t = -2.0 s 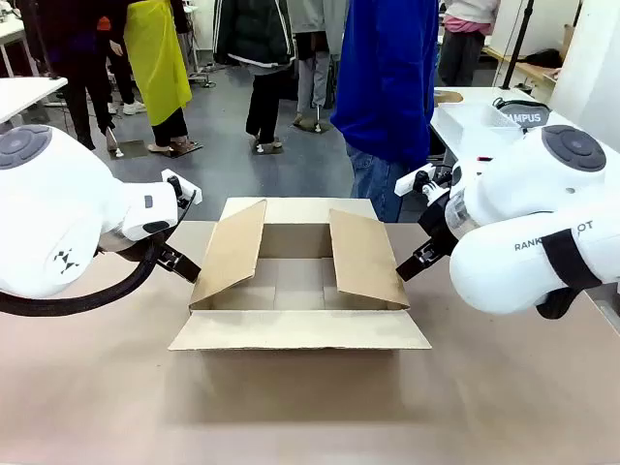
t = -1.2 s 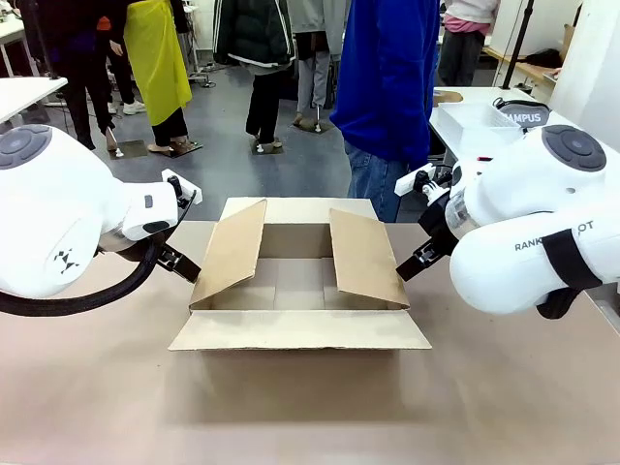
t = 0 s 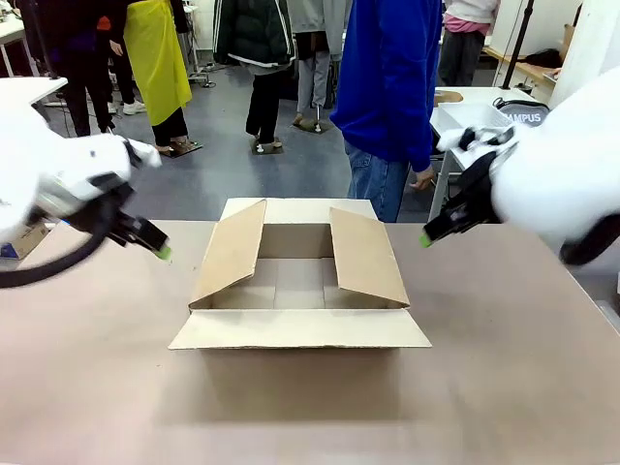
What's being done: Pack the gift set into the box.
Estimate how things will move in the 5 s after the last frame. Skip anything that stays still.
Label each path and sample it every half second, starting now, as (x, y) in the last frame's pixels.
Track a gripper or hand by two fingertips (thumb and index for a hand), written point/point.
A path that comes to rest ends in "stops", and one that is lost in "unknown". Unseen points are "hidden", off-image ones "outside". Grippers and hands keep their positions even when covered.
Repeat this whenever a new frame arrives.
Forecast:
hand on the left: (430, 182)/(420, 189) (431, 177)/(422, 185) (453, 151)/(446, 161) (522, 130)/(524, 137) (517, 147)/(526, 155) (513, 133)/(520, 139) (499, 117)/(504, 123) (489, 125)/(494, 131) (498, 123)/(503, 129) outside outside
robot's left gripper: (168, 258)/(131, 243) (59, 197)/(53, 215) outside outside (26, 206)/(26, 235) (137, 240)/(114, 245) (133, 235)/(111, 241) (195, 226)/(163, 223) (280, 241)/(236, 236) (277, 247)/(229, 239) (277, 242)/(226, 230)
robot's right gripper: (457, 230)/(422, 243) (562, 205)/(549, 172) outside outside (567, 237)/(548, 204) (423, 232)/(388, 212) (397, 247)/(361, 225) (393, 242)/(358, 220) stops

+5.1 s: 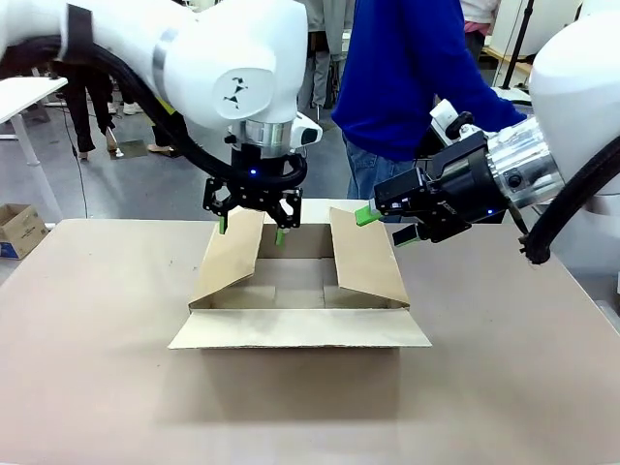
hand on the left: outside (501, 107)/(495, 118) (497, 116)/(494, 125) (518, 100)/(523, 108) outside outside outside outside outside outside outside
robot's left gripper: (279, 242)/(228, 231) (276, 250)/(228, 242) (272, 250)/(224, 242) (251, 234)/(202, 223) (221, 218)/(170, 205) (185, 213)/(133, 202) (162, 243)/(118, 243) (155, 256)/(117, 260) stops
robot's right gripper: (393, 243)/(358, 221) (393, 243)/(358, 221) (393, 243)/(358, 221) (393, 243)/(358, 221) (393, 243)/(358, 221) (393, 243)/(358, 221) (393, 243)/(358, 221) (393, 243)/(358, 221) (338, 253)/(291, 255) (357, 220)/(311, 241) (351, 243)/(305, 259)

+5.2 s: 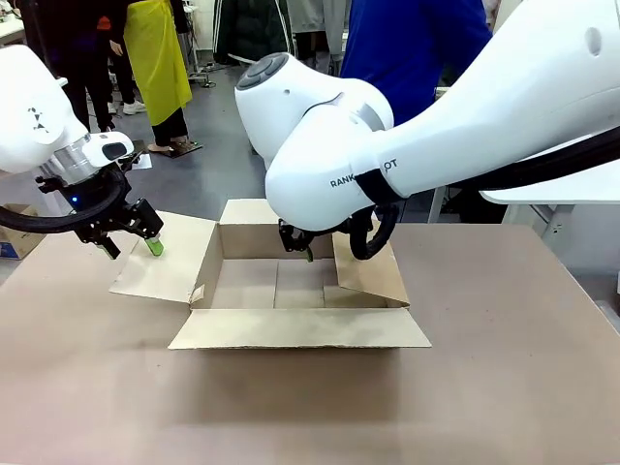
white plastic basket: hidden hidden hidden hidden hidden (479, 100) (466, 110) (449, 123) (433, 136) (417, 135) (354, 146)
grey CAMPUS pencil case: hidden hidden hidden hidden hidden (475, 93) (465, 103) (453, 115) (441, 127) (422, 126) (365, 138)
small white box: hidden hidden hidden hidden hidden (483, 100) (462, 109) (435, 122) (408, 134) (379, 130) (310, 138)
hand on the left: outside outside outside outside outside (480, 95)/(492, 104) (454, 102)/(466, 113) (422, 110)/(432, 125) (389, 119)/(399, 137) (361, 115)/(366, 136) (295, 118)/(289, 136)
hand on the right: outside outside outside outside outside (457, 78)/(465, 79) (457, 87)/(466, 89) (456, 98)/(467, 101) (455, 108)/(468, 113) (451, 111)/(464, 118) (414, 124)/(421, 142)
robot's right gripper: (357, 247)/(311, 257) (376, 252)/(332, 258) (386, 236)/(341, 241) (431, 206)/(382, 209) (447, 229)/(400, 217) (456, 249)/(420, 222) stops

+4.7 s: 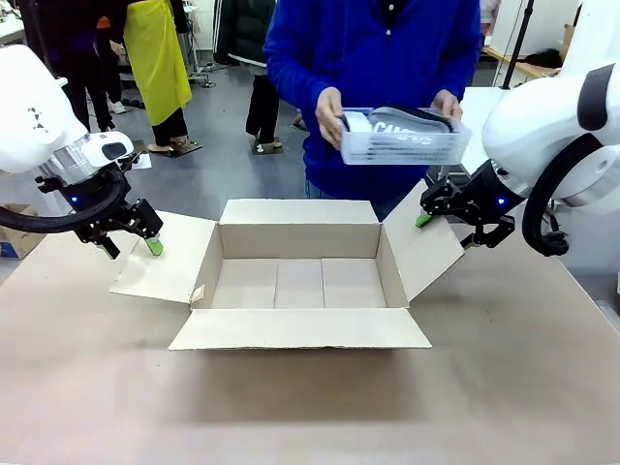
white plastic basket: (404, 137) (321, 153) (293, 239) (294, 271) stops
grey CAMPUS pencil case: (409, 128) (335, 144) (309, 228) (310, 270) (311, 275) stops
small white box: (357, 131) (278, 143) (242, 230) (245, 269) (247, 273) (247, 273) (247, 273) (247, 273) (247, 273) hidden hidden
black and red pen: hidden hidden (261, 264) (267, 283) (268, 288) stops
hand on the left: (342, 114)/(342, 139) (264, 120)/(253, 134) (233, 199)/(212, 214) (247, 238)/(213, 261) (288, 189)/(285, 207) outside outside (225, 201)/(219, 208) (227, 200)/(217, 223) (227, 218)/(221, 236) (175, 257)/(197, 289)
hand on the right: (446, 116)/(458, 125) (392, 130)/(396, 154) (366, 209)/(378, 227) (361, 243)/(381, 268) (346, 206)/(357, 218) (362, 206)/(371, 215) (378, 214)/(387, 223) (378, 205)/(384, 213) (370, 214)/(379, 225) (374, 230)/(382, 242) (361, 230)/(371, 237)
robot's left gripper: (156, 252)/(116, 256) (156, 252)/(116, 256) (156, 252)/(116, 256) (156, 252)/(116, 256) (156, 251)/(117, 255) (35, 218)/(40, 244) (16, 217)/(30, 246) stops
robot's right gripper: (458, 247)/(419, 223) (458, 247)/(419, 223) (458, 247)/(419, 223) (458, 247)/(419, 223) (457, 246)/(419, 220) (564, 211)/(565, 154) (579, 220)/(587, 161) (582, 215)/(589, 157) stops

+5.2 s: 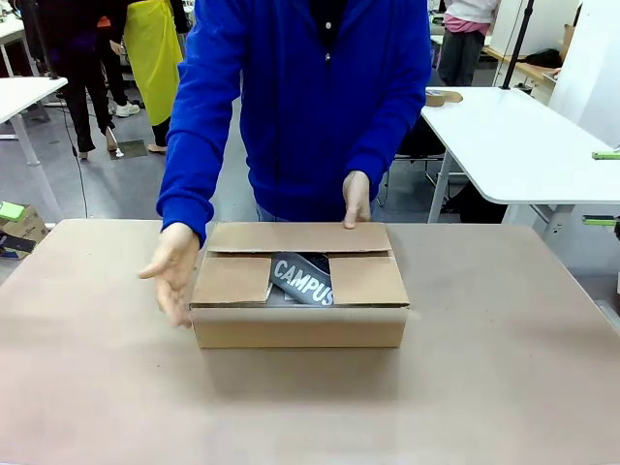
brown cardboard box: (299, 284) (300, 288) (300, 296) stops
hand on the left: (140, 275)/(178, 324) (229, 260)/(208, 302) (251, 241)/(215, 268) (273, 218)/(236, 238) (272, 219)/(233, 244) stops
hand on the right: (349, 227)/(361, 232) (320, 230)/(340, 234) (330, 243)/(353, 255) (349, 250)/(371, 274) (343, 231)/(366, 256) stops
robot's left gripper: (18, 218)/(30, 247) (18, 218)/(30, 247) (18, 218)/(30, 247) (18, 218)/(30, 247) (21, 219)/(34, 246) (169, 221)/(180, 219) (186, 209)/(195, 205) (237, 222)/(248, 188) (245, 246)/(259, 210) (263, 276)/(276, 241) (268, 282)/(275, 249)
robot's right gripper: (582, 215)/(589, 157) (582, 215)/(589, 157) (582, 215)/(589, 157) (582, 215)/(589, 157) (577, 216)/(583, 157) (386, 258)/(384, 219) (380, 252)/(378, 227) (342, 233)/(354, 246) (330, 242)/(342, 269) (316, 241)/(323, 277) (317, 245)/(323, 278)

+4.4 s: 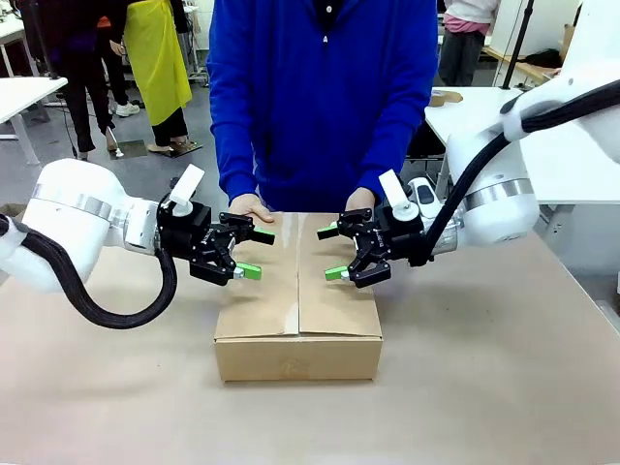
brown tape roll: (435, 98) (435, 98) (435, 98) (435, 98) (435, 98) (435, 98) (435, 98) (411, 112) (387, 127) (365, 139) (346, 149)
hand on the left: (272, 220)/(232, 245) (272, 220)/(232, 245) (272, 221)/(232, 245) (288, 212)/(264, 228) (308, 201)/(304, 207) (330, 200)/(323, 203) (353, 199)/(342, 200) (361, 174)/(354, 179) (370, 150)/(367, 158) (356, 151)/(353, 162) (326, 167)/(321, 181)
hand on the right: (343, 227)/(366, 252) (343, 227)/(366, 252) (343, 227)/(366, 252) (345, 216)/(352, 232) (348, 203)/(333, 207) (382, 148)/(380, 146) (417, 93)/(426, 85) (397, 105)/(411, 103) (378, 116)/(396, 122) (361, 123)/(378, 134) (345, 126)/(360, 142)
robot's right gripper: (317, 238)/(325, 275) (316, 245)/(322, 278) (320, 253)/(326, 282) stops

